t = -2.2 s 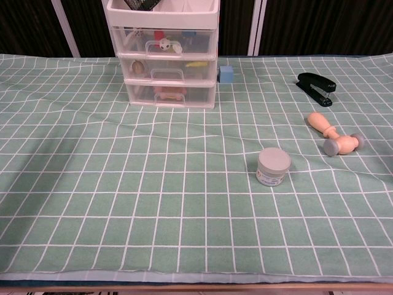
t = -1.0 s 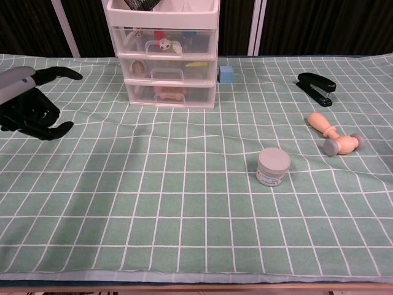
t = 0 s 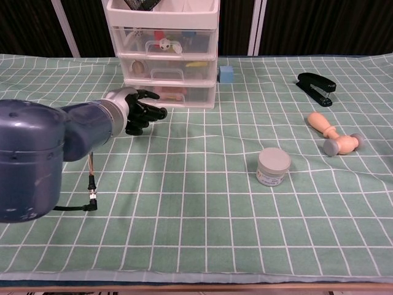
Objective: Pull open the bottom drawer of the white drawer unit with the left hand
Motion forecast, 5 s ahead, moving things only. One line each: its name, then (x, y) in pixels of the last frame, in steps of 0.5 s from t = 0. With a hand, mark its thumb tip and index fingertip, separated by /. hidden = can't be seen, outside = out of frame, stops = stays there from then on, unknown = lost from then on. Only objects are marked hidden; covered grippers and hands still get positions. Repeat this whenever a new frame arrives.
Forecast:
black five-fingered robot hand: (158, 97)/(164, 111) (167, 98)/(175, 108) (174, 101)/(182, 108) (180, 103)/(187, 107) (182, 104)/(188, 106) (185, 104)/(190, 106) (185, 106)/(188, 109) (185, 104)/(185, 108) (184, 97)/(181, 104) (179, 91)/(174, 99) (174, 89)/(168, 98)

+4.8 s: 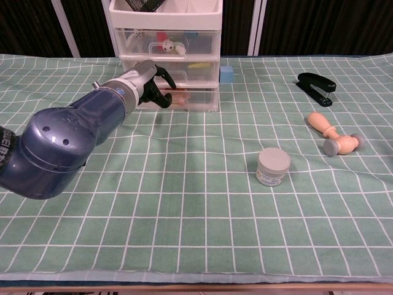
clear plastic drawer: (174, 91) (174, 91) (174, 94) (172, 102) (170, 112) (165, 118) stops
orange and pink toy turtle: (173, 96) (173, 96) (172, 99) (170, 105) (168, 116) (164, 121) (163, 121) (164, 122) (167, 123) stops
small red cap: hidden hidden hidden (147, 92) (143, 100) (140, 104) (139, 105) hidden (140, 106) stops
small white box: hidden hidden hidden (191, 91) (190, 100) (188, 104) stops
black five-fingered robot hand: (175, 88)/(169, 96) (172, 90)/(166, 99) (169, 94)/(164, 103) (168, 106)/(162, 108) (165, 117)/(158, 118) (161, 117)/(160, 130) (167, 96)/(165, 112) (161, 111)/(157, 119) (162, 117)/(159, 122) (167, 114)/(163, 121) (168, 113)/(166, 122)

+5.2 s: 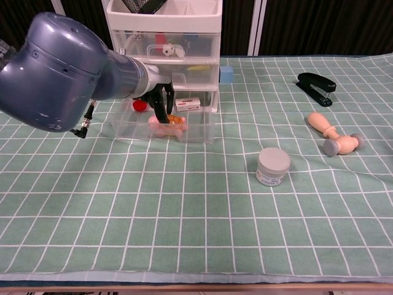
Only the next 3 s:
orange and pink toy turtle: (168, 125) (166, 125) (166, 126) (176, 109) (172, 109) (145, 143) (109, 189)
black five-fingered robot hand: (169, 114)/(167, 123) (168, 116)/(165, 125) (168, 117)/(165, 127) (177, 99)/(175, 107) (170, 97)/(168, 106) (142, 129)/(139, 139) (106, 176)/(102, 186)

